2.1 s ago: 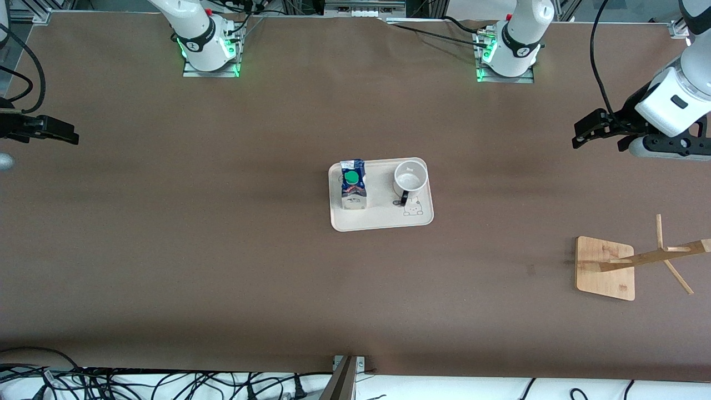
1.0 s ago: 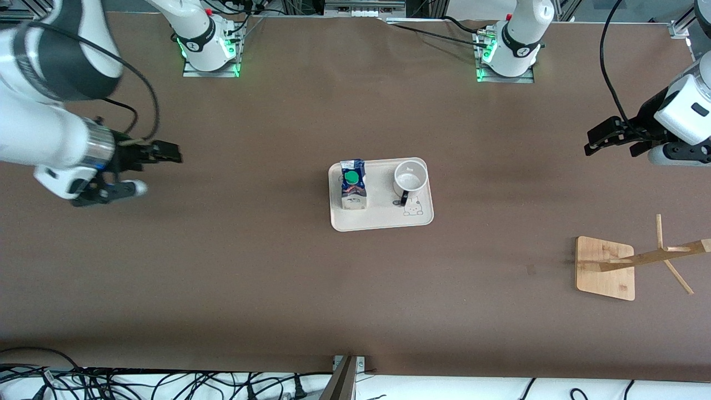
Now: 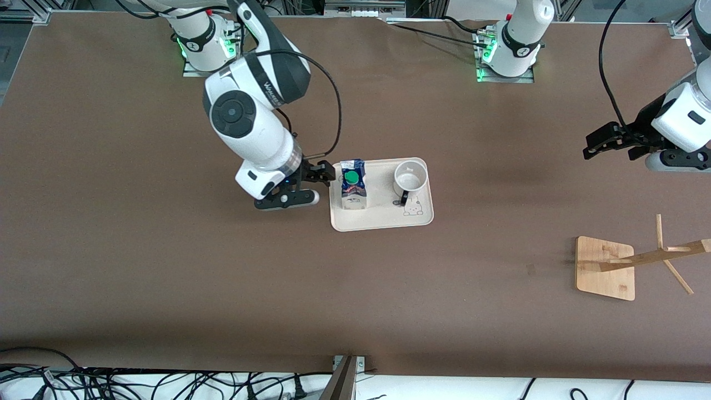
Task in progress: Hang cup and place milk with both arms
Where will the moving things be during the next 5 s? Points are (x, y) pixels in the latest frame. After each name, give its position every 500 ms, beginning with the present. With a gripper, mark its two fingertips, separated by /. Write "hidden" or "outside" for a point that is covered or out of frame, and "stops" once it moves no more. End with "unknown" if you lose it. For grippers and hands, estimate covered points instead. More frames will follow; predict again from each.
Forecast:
blue and white milk carton: (353, 184) (353, 184) (353, 184) (353, 184) (353, 184) (353, 184) (348, 185) (337, 185) (321, 187) (273, 189) (219, 187)
robot's left gripper: (586, 155)/(628, 156) (586, 155)/(628, 156) (587, 155)/(629, 156) (587, 156)/(629, 156) (587, 156)/(628, 157) (586, 157)/(627, 158) (585, 157)/(627, 158) (578, 160)/(619, 161) (543, 154)/(584, 159) (460, 140)/(497, 151) (405, 152)/(436, 164)
robot's right gripper: (292, 188)/(326, 184) (322, 185)/(357, 183) (325, 188)/(358, 189) (334, 182)/(367, 182) (336, 179)/(369, 179) (337, 178)/(368, 178) (344, 178)/(363, 178) (333, 176)/(343, 176) (318, 172)/(330, 173) (270, 172)/(283, 172) (201, 177)/(213, 177)

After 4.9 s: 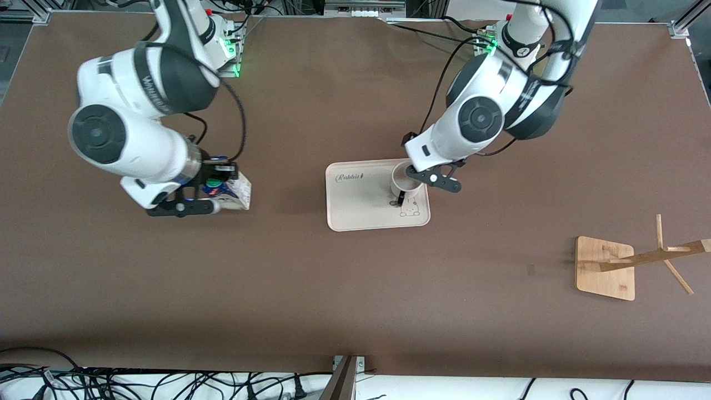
blue and white milk carton: (228, 190) (190, 176) (186, 178) (186, 182) (185, 185) stops
white smiley mug: (407, 181) (407, 181) (407, 181) (408, 182) (445, 194) (524, 217) (597, 228) (637, 229) (654, 229) (653, 241) (653, 258)
robot's left gripper: (412, 148)/(444, 160) (386, 154)/(414, 167) (381, 163)/(407, 175) (392, 171)/(399, 175) (406, 181)/(408, 182) (513, 206)/(516, 207) (589, 215)/(592, 215) (627, 215)/(630, 216) (647, 214)/(651, 214) (646, 214)/(654, 216) (627, 208)/(664, 215)
robot's right gripper: (216, 178)/(228, 177) (170, 168)/(182, 166) (171, 170)/(182, 169) (172, 175)/(183, 173) (172, 180)/(185, 178) (153, 186)/(186, 180) (115, 182)/(152, 176) (71, 168)/(114, 163) (54, 166)/(97, 163) (27, 159)/(72, 156) (26, 154)/(71, 151)

